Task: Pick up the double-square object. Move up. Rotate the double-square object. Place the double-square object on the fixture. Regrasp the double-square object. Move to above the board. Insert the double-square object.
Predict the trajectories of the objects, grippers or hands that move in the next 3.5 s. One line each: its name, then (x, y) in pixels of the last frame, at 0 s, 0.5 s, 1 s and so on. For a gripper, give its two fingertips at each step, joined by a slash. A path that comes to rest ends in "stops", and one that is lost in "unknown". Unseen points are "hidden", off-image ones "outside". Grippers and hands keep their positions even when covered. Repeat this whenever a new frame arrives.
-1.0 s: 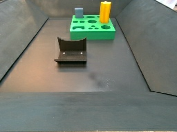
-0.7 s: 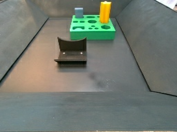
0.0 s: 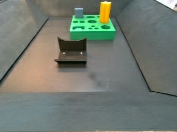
red double-square peg: hidden hidden (79, 0) (75, 2) (77, 7) (79, 10) (78, 11) (78, 12)
gripper: outside outside outside outside (73, 5)/(80, 5) (76, 9)/(83, 9) (74, 10)/(81, 10) (75, 10)/(81, 10)

